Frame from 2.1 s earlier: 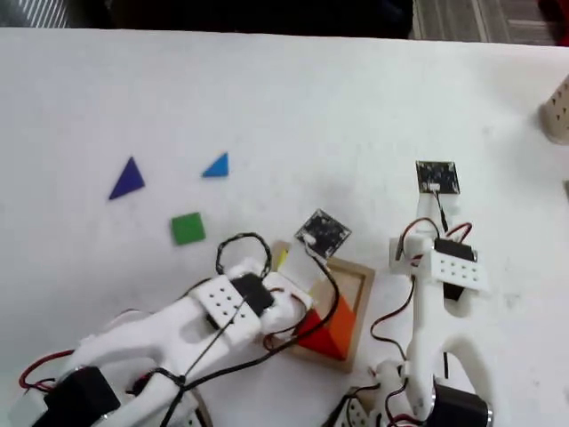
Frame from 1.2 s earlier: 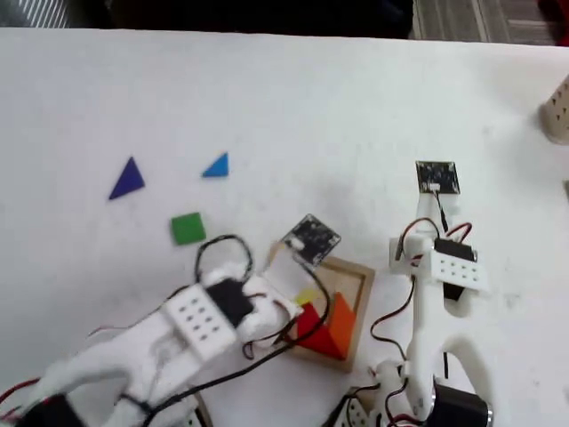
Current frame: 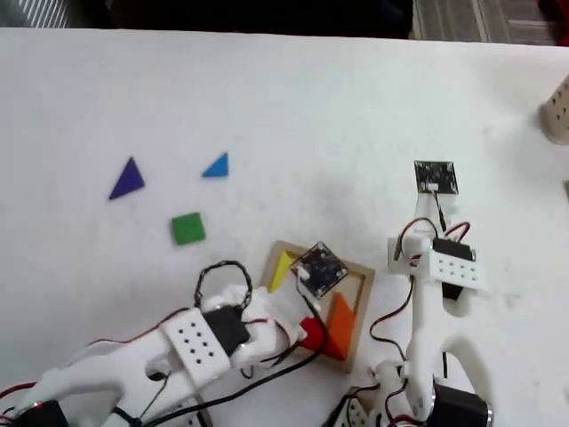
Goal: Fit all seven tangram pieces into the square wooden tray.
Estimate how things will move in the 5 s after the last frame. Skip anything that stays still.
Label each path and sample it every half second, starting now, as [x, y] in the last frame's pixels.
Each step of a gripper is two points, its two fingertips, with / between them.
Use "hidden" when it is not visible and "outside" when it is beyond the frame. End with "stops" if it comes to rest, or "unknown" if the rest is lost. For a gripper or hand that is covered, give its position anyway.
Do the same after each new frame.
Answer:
left gripper: [274, 329]/[280, 335] [271, 329]/[277, 335] [293, 322]/[300, 328] [315, 311]/[321, 318] [311, 315]/[317, 321] [301, 320]/[307, 326] [301, 320]/[307, 327] [300, 312]/[306, 318] [300, 301]/[307, 306] [295, 296]/[302, 300] [255, 273]/[262, 278]

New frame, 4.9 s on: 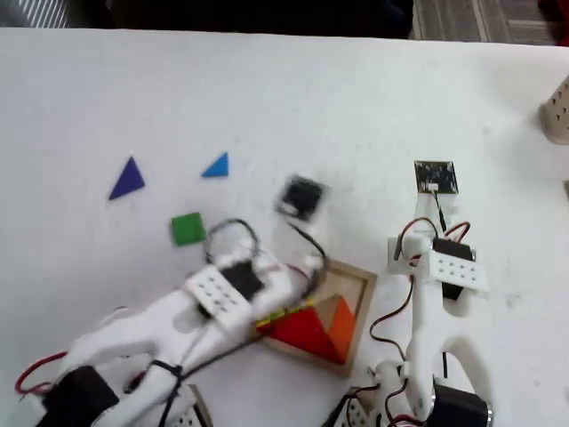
green square: [188, 229] hidden hidden hidden [188, 229] [188, 229] [188, 229] [193, 230] [210, 234] [210, 234] hidden
left gripper: [271, 280]/[278, 285] [191, 246]/[198, 251] [187, 236]/[193, 243] [159, 236]/[173, 240] [118, 238]/[143, 238] [90, 232]/[109, 229] [82, 233]/[100, 229] [81, 231]/[100, 226] stops
right gripper: [405, 270]/[415, 270] [405, 270]/[415, 270] [405, 270]/[415, 270] [396, 270]/[406, 270] [361, 268]/[372, 265] [254, 250]/[264, 244] [185, 237]/[197, 229] [183, 232]/[201, 220] [204, 215]/[223, 207] [195, 218]/[220, 208] [184, 246]/[211, 227]

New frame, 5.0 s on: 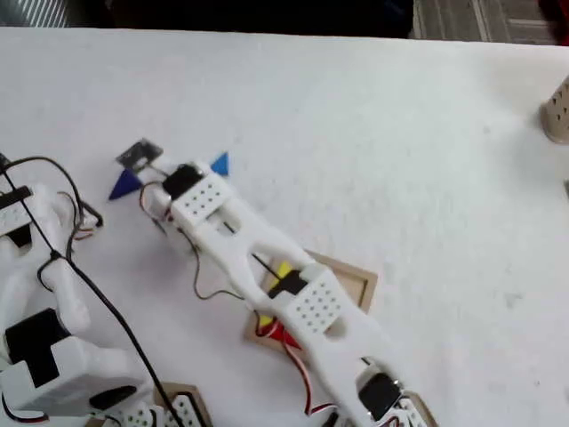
green square: hidden hidden hidden hidden [308, 270] [317, 279] [319, 281] [319, 281] [319, 281] hidden hidden
left gripper: [82, 230]/[101, 224] [90, 230]/[109, 225] [90, 230]/[109, 225] [101, 233]/[119, 230] [106, 235]/[124, 231] [106, 235]/[124, 231] [145, 242]/[161, 240] [195, 251]/[208, 252] [245, 261]/[254, 264] [294, 275]/[302, 278] [310, 282]/[318, 286]
right gripper: [184, 246]/[211, 227] [191, 244]/[213, 226] [196, 242]/[217, 226] [236, 239]/[258, 224] [286, 279]/[310, 266] [293, 287]/[318, 273] [330, 288]/[351, 278] [374, 286]/[391, 282] [410, 285]/[422, 286] stops

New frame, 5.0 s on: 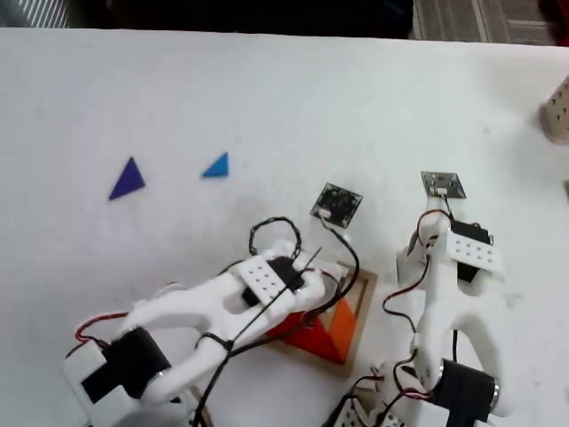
left gripper: [310, 283]/[318, 286] [233, 244]/[241, 246] [207, 193]/[223, 195] [205, 168]/[225, 176] [211, 162]/[231, 176] [214, 167]/[234, 184] [221, 168]/[234, 182] [222, 178]/[232, 190] [236, 204]/[245, 218] [250, 219]/[265, 231] [253, 221]/[283, 229]

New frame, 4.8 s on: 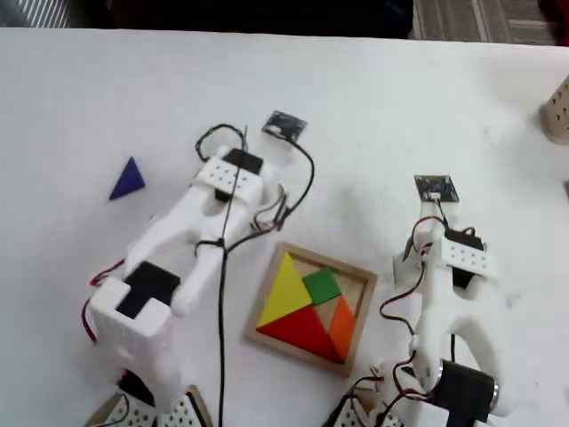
light blue small triangle: hidden [251, 228] [250, 227] [248, 225] [257, 244] [273, 274] hidden [288, 293] [284, 290] [279, 286] hidden
left gripper: [253, 220]/[277, 229] [253, 222]/[290, 230] [252, 221]/[279, 227] [251, 219]/[271, 224] [262, 239]/[280, 245] [284, 280]/[299, 290] [287, 293]/[312, 320] [237, 277]/[284, 290] [189, 265]/[223, 264] [169, 262]/[180, 262] [157, 257]/[168, 257]
right gripper: [406, 286]/[419, 287] [406, 287]/[419, 287] [406, 287]/[419, 287] [406, 287]/[419, 287] [406, 287]/[419, 287] [406, 287]/[419, 287] [406, 287]/[419, 287] [406, 287]/[419, 287] [394, 285]/[405, 284] [358, 285]/[367, 282] [298, 294]/[305, 286]

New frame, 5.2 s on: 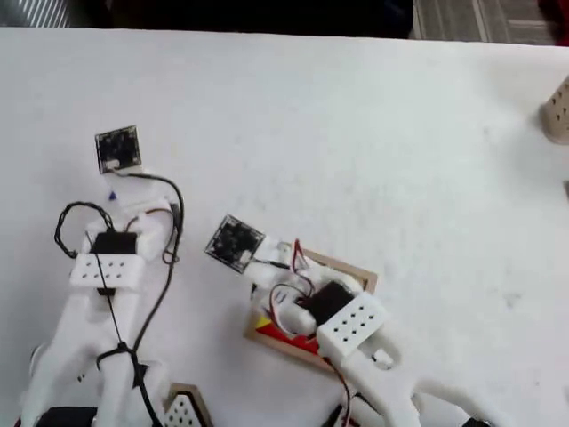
light blue small triangle: hidden hidden [307, 272] [309, 270] [307, 278] [300, 283] hidden hidden hidden hidden [293, 282]
right gripper: [275, 297]/[280, 288] [288, 294]/[293, 286] [310, 279]/[317, 273] [328, 277]/[337, 271] [312, 291]/[320, 285] [308, 294]/[316, 288] [300, 294]/[307, 287] [292, 293]/[299, 285] [288, 308]/[293, 299] [291, 317]/[297, 308] [304, 301]/[312, 294]

